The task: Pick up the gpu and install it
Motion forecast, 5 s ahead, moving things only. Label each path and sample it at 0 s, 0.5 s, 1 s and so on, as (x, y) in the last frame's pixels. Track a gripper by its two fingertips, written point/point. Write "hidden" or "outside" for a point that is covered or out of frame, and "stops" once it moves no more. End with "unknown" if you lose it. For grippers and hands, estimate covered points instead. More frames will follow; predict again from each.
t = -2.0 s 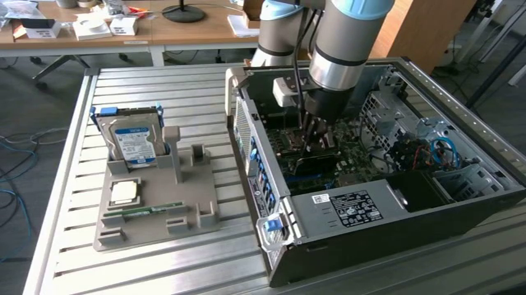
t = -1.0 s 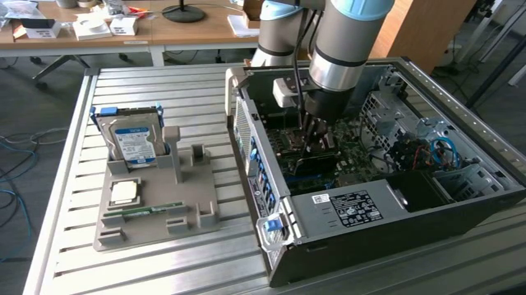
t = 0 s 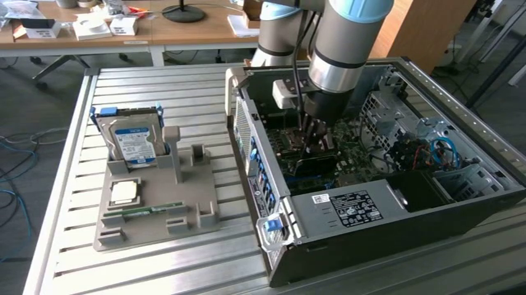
gripper: (307, 154)/(307, 155) (306, 155)/(307, 155) (306, 155)/(306, 155) (306, 155)/(306, 155) (307, 153)/(307, 153) (308, 149)/(308, 150) (309, 145)/(309, 145) (311, 139)/(311, 139) (313, 134)/(313, 134) stops

